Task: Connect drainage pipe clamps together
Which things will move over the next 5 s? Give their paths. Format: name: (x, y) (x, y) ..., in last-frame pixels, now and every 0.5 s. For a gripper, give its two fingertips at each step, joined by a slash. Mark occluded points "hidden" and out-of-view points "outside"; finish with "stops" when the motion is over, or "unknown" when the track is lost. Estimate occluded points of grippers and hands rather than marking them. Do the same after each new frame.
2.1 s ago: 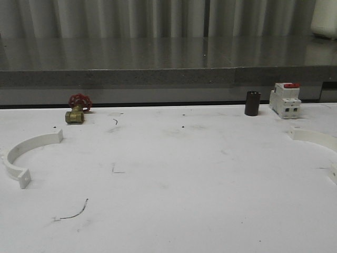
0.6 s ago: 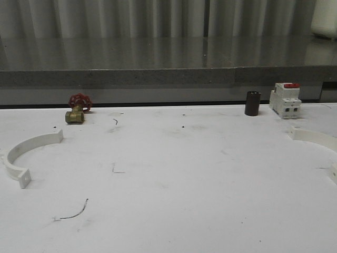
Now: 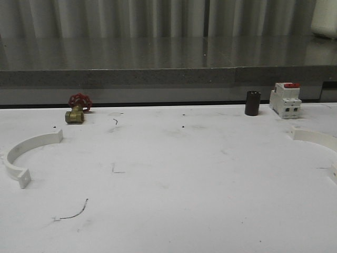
white half-ring pipe clamp: (29, 157) (29, 157) (29, 157) (29, 157) (29, 157) (31, 157) (33, 156) (40, 143) (68, 129) (106, 137) (144, 144)
robot's left gripper: outside outside outside (6, 117)/(26, 123) (15, 142)/(34, 149) (18, 153)/(37, 159) (26, 156)/(29, 157) (26, 151)/(29, 152) (73, 115)/(76, 116) (133, 130)/(136, 131) (152, 147)/(155, 148)

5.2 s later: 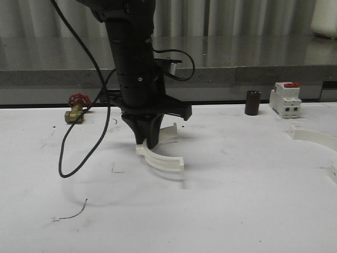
white half-ring pipe clamp: (158, 148) (155, 156) (155, 159) stops
robot's left gripper: (150, 148)/(153, 149) (143, 155)/(146, 156) (137, 153)/(151, 158) (108, 45)/(124, 49) outside/(8, 8) outside stops

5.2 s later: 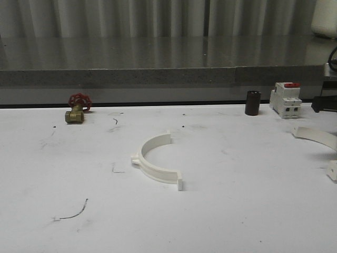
white half-ring pipe clamp: (328, 152) (328, 150) (251, 105) (214, 109) (203, 132) (201, 140) (200, 145) (199, 150) (196, 153) (193, 154) (193, 159)
robot's right gripper: outside outside (272, 110)/(286, 111) (222, 114)/(237, 115) (213, 139)/(226, 140) (211, 140)/(225, 142) (212, 154)/(225, 155) (210, 154)/(223, 155) (203, 153)/(217, 155) (203, 154)/(217, 155) (200, 154)/(221, 156)

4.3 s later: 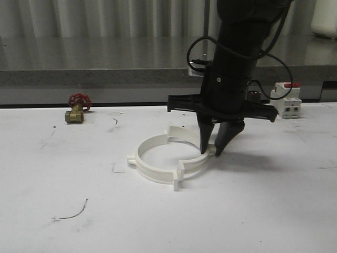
white half-ring pipe clamp: (193, 152) (193, 157) stops
robot's right gripper: (203, 153)/(216, 155) (200, 154)/(220, 156) (199, 145)/(220, 147) (244, 49)/(269, 48) outside outside outside stops

